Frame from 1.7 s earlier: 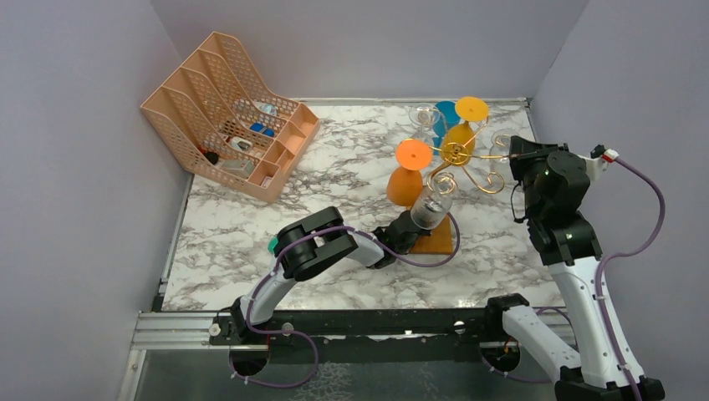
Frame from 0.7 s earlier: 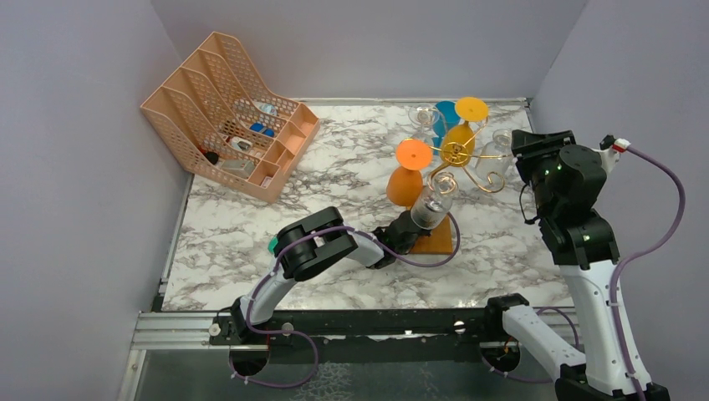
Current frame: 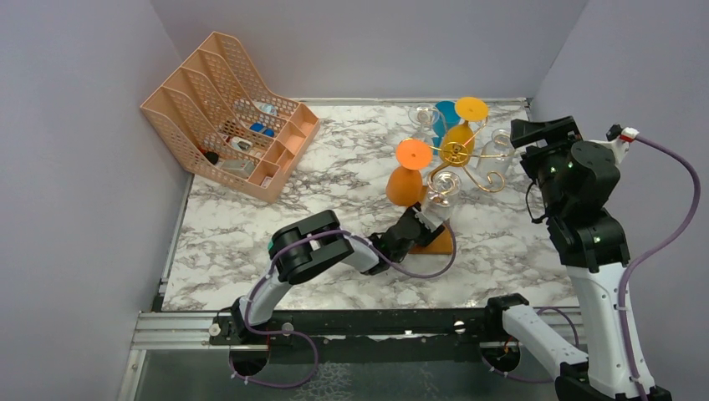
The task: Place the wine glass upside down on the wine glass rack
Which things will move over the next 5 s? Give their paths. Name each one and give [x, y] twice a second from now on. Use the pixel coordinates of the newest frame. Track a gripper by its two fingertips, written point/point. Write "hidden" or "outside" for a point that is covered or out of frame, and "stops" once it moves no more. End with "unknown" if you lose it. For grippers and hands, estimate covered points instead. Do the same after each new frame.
blue wine glass: [445, 120] [445, 120] [445, 120] [445, 120] [445, 120] [445, 120] [445, 120] [447, 118] [450, 115] [471, 82] [486, 45]
robot's left gripper: [422, 209]/[436, 222] [413, 224]/[435, 247] [397, 237]/[420, 260] [376, 242]/[401, 263] [356, 240]/[383, 260] [352, 234]/[381, 253] [351, 232]/[381, 250] [349, 234]/[378, 252] [346, 234]/[376, 251] [343, 231]/[374, 248] [327, 216]/[360, 232]
robot's right gripper: [519, 120]/[531, 144] [534, 86]/[562, 109] [508, 46]/[540, 61] [507, 55]/[527, 66] [494, 82]/[506, 88] [471, 98]/[484, 105] [456, 103]/[469, 108] [453, 109]/[463, 114] [462, 115]/[462, 115] [486, 79]/[486, 79] [510, 41]/[510, 41]

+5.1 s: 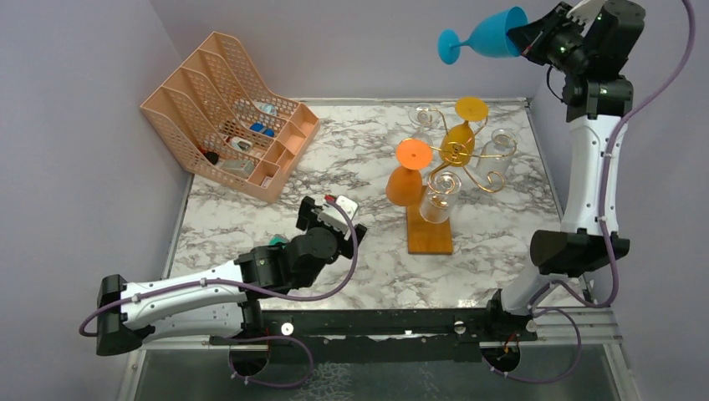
blue wine glass: [489, 37] [463, 76] [452, 119] [441, 123] [433, 117] [427, 124] [401, 107] [380, 87] [393, 85] [416, 90] [423, 92]
robot's left gripper: [323, 207]/[356, 225] [322, 161]/[347, 188] [367, 159]/[373, 194] [391, 155]/[390, 182] [393, 162]/[388, 178] [388, 172]/[388, 172] [387, 169]/[387, 169] [377, 145]/[377, 145] [411, 156]/[411, 156] [430, 161]/[430, 161] [436, 163]/[436, 163]
robot's right gripper: [510, 32]/[510, 32] [474, 74]/[474, 74] [461, 106]/[461, 106] [442, 104]/[442, 104] [436, 100]/[436, 100] [432, 100]/[432, 97] [444, 87]/[452, 76] [452, 113]/[465, 81] [443, 149]/[447, 124] [448, 156]/[449, 143] [448, 158]/[449, 153]

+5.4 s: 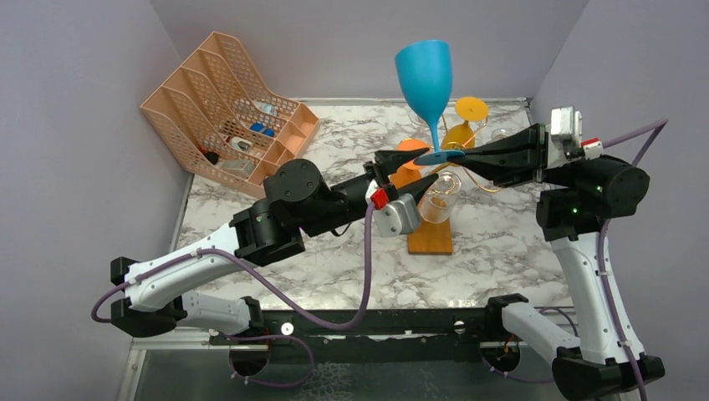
blue wine glass: [427, 92] [491, 90] [539, 125] [546, 181] [531, 200] [520, 192] [509, 187] [499, 184] [490, 183] [486, 183] [483, 186]
robot's left gripper: [431, 151]/[439, 175] [405, 141]/[427, 190] [371, 153]/[399, 193] [355, 168]/[386, 203] [349, 179]/[378, 212] [339, 178]/[371, 211] [338, 180]/[369, 212] [335, 181]/[367, 212] [334, 182]/[365, 213] stops
robot's right gripper: [452, 154]/[452, 154] [493, 133]/[493, 133] [546, 143]/[546, 143] [557, 180]/[557, 180] [537, 187]/[537, 187] [529, 175]/[529, 175] [516, 173]/[516, 173] [505, 169]/[505, 169] [496, 168]/[496, 168] [493, 170]/[493, 170] [488, 173]/[488, 173]

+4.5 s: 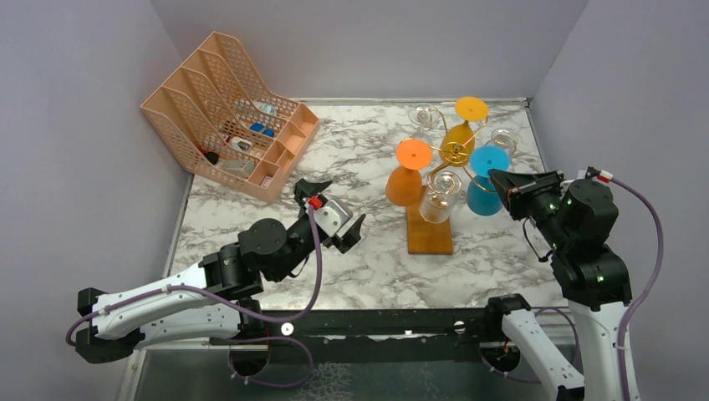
blue wine glass: [486, 183] [483, 186] [484, 193] [486, 198] [493, 200] [493, 195] [488, 200] stops
robot's left gripper: [334, 183]/[364, 214] [332, 186]/[363, 217] [329, 185]/[360, 215] [326, 186]/[357, 216] [324, 186]/[355, 216] [328, 187]/[358, 217] [328, 188]/[358, 218] [332, 194]/[363, 221] [328, 180]/[365, 199] [321, 173]/[360, 187] [310, 182]/[347, 196]
robot's right gripper: [493, 170]/[493, 170] [488, 172]/[488, 172] [488, 180]/[488, 180] [494, 185]/[494, 185] [502, 188]/[502, 188] [503, 180]/[503, 180] [502, 171]/[501, 178] [513, 170]/[513, 191] [523, 176]/[539, 203] [521, 191]/[553, 204] [519, 197]/[549, 211]

